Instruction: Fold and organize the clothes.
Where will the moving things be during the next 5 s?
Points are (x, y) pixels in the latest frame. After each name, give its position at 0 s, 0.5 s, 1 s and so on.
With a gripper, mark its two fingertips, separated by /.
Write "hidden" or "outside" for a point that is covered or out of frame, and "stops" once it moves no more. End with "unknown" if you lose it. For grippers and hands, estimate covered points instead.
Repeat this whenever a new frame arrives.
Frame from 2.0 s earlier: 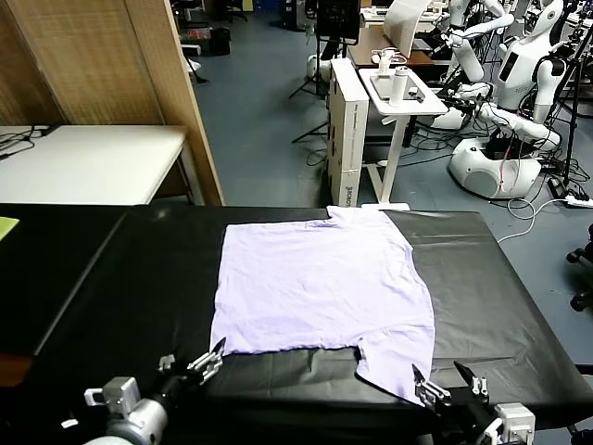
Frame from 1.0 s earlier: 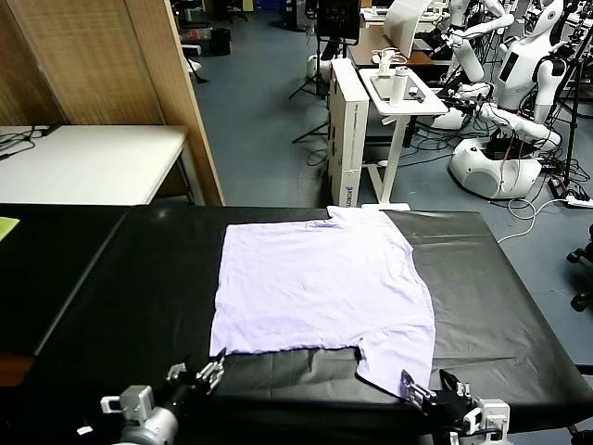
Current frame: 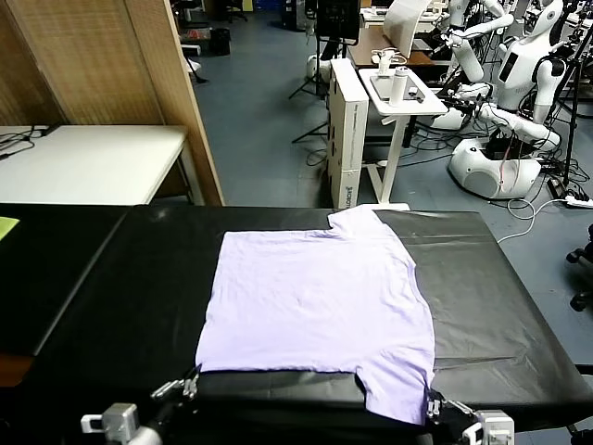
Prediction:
lavender T-shirt: (325, 308) (321, 303) (317, 286) (315, 279) (314, 276) (314, 276) (314, 276) (313, 279) (309, 294) (304, 306) (302, 311)
robot's left gripper: (202, 367)/(205, 367) (200, 349)/(204, 348) (206, 303)/(209, 302) (204, 293)/(208, 293) (207, 295)/(210, 295) (186, 299)/(220, 296) (193, 313)/(227, 309) (207, 317)/(216, 316) (198, 329)/(202, 329) (186, 361)/(189, 361) (169, 356)/(202, 355)
robot's right gripper: (417, 381)/(413, 381) (409, 327)/(405, 327) (402, 294)/(399, 294) (394, 279)/(391, 279) (394, 278)/(386, 278) (420, 290)/(384, 294) (418, 307)/(387, 311) (405, 319)/(400, 320) (406, 340)/(402, 341) (403, 350)/(396, 351) (416, 329)/(376, 335)

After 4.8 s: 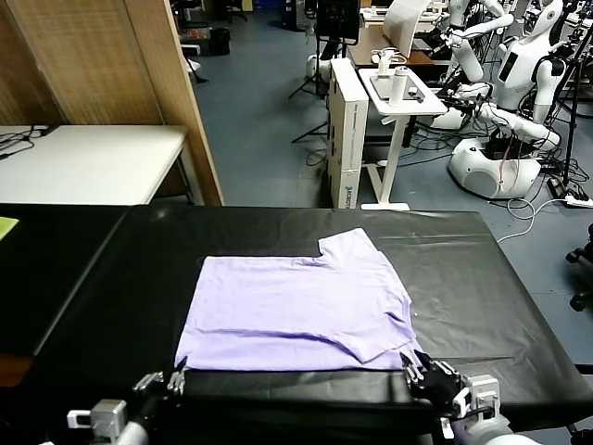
robot's left gripper: (180, 359)/(193, 359) (175, 326)/(211, 324) (183, 262)/(215, 258) (190, 255)/(220, 252) (194, 256)/(223, 252) (197, 255)/(226, 252) (205, 255)/(227, 252) (216, 259)/(221, 259) (216, 252)/(219, 251) (206, 252)/(209, 251) (203, 262)/(206, 262)
robot's right gripper: (419, 347)/(382, 353) (414, 281)/(378, 286) (406, 240)/(374, 244) (397, 232)/(367, 235) (391, 235)/(361, 238) (387, 239)/(360, 241) (378, 238)/(363, 240) (372, 240)/(368, 241) (372, 237)/(370, 237) (380, 229)/(377, 229) (390, 251)/(387, 252)

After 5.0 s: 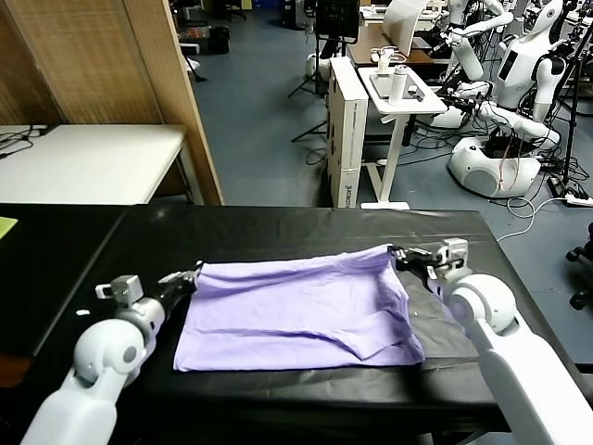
lavender T-shirt: (301, 313) (301, 323) (303, 327) (303, 330) (302, 330) (302, 331) (301, 331) (301, 331) (300, 326) (299, 321) (299, 321)
robot's left gripper: (203, 262)/(206, 262) (196, 284)/(199, 283) (195, 305)/(198, 304) (193, 315)/(197, 314) (192, 325)/(195, 324) (167, 322)/(202, 316) (176, 306)/(209, 299) (181, 309)/(207, 304) (201, 301)/(204, 301) (199, 282)/(209, 281) (179, 305)/(208, 299)
robot's right gripper: (390, 251)/(387, 252) (398, 279)/(395, 280) (399, 305)/(396, 306) (397, 318)/(394, 319) (398, 317)/(395, 318) (418, 295)/(383, 302) (413, 279)/(381, 282) (396, 282)/(377, 283) (392, 279)/(389, 279) (394, 266)/(371, 266) (413, 265)/(380, 268)

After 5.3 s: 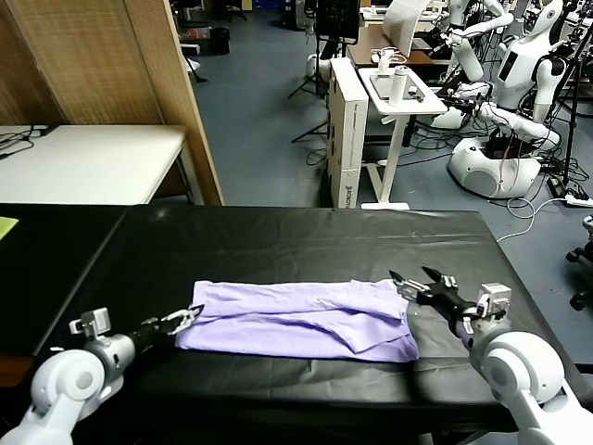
lavender T-shirt: (299, 321) (300, 321) (301, 321) (270, 318) (211, 315) (237, 315) (251, 315) (261, 314) stops
robot's left gripper: (181, 314)/(208, 306) (191, 315)/(217, 307) (202, 314)/(214, 310) (184, 309)/(188, 308) (111, 298)/(116, 298) (197, 296)/(201, 296) (262, 294)/(266, 293) (282, 296)/(286, 295) (282, 303)/(304, 301) (231, 288)/(262, 282) (219, 294)/(252, 289)
robot's right gripper: (420, 266)/(386, 269) (418, 268)/(384, 271) (417, 267)/(383, 270) (417, 267)/(384, 269) (415, 272)/(381, 274) (422, 280)/(387, 282) (422, 282)/(388, 284) (419, 282)/(385, 284) (401, 282)/(367, 289) (348, 292)/(316, 305) (330, 294)/(299, 307)

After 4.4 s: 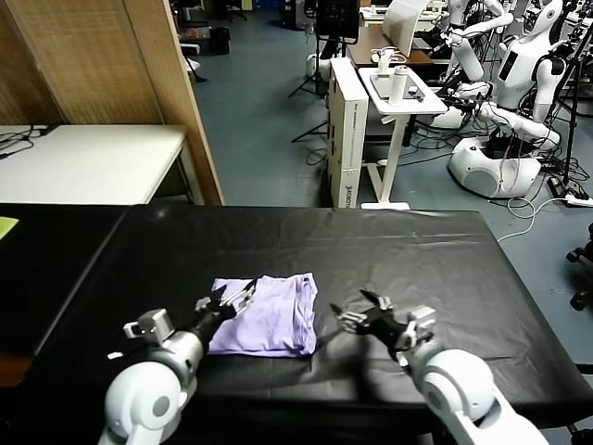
lavender T-shirt: (259, 316) (259, 316) (259, 316) (259, 316) (259, 316) (259, 316) (222, 312) (153, 303) (150, 296) (199, 304) (225, 310)
robot's left gripper: (243, 289)/(273, 283) (221, 293)/(253, 287) (213, 291)/(246, 286) (210, 290)/(238, 283) (205, 306)/(229, 296) (211, 306)/(228, 297) (198, 295)/(202, 294) (118, 279)/(122, 279) (118, 258)/(122, 258) (232, 278)/(236, 278) (251, 286)/(274, 287)
robot's right gripper: (360, 290)/(328, 302) (330, 291)/(298, 304) (345, 290)/(313, 303) (366, 274)/(333, 283) (368, 273)/(334, 283) (368, 274)/(334, 283) (372, 275)/(338, 284) (370, 278)/(336, 287) (370, 283)/(337, 291) (372, 286)/(338, 294) (345, 298)/(313, 303)

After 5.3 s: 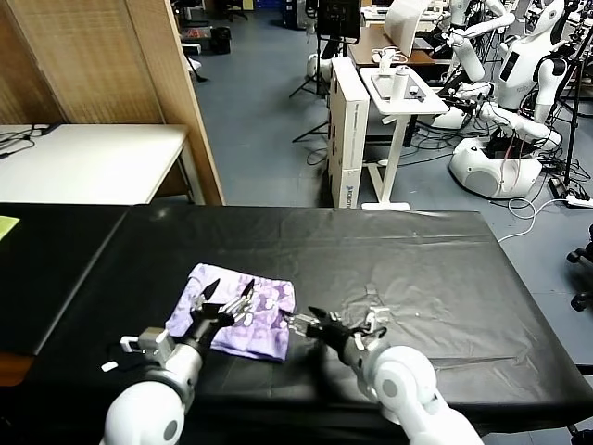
lavender T-shirt: (233, 313) (233, 313) (233, 313) (236, 313) (252, 312) (269, 311) stops
robot's left gripper: (228, 281)/(263, 282) (216, 284)/(251, 284) (212, 286)/(247, 285) (212, 287)/(247, 286) (212, 289)/(247, 287) (209, 290)/(244, 289) (202, 289)/(238, 287) (179, 310)/(217, 310) (174, 341)/(214, 341) (169, 345)/(209, 346) (166, 351)/(208, 352)
robot's right gripper: (315, 307)/(284, 310) (294, 313)/(275, 315) (317, 301)/(315, 301) (305, 306)/(291, 309) (295, 313)/(276, 317) (316, 308)/(313, 309) (350, 280)/(318, 293) (398, 277)/(359, 290) (416, 331)/(375, 340) (417, 343)/(375, 352) (420, 352)/(377, 361)

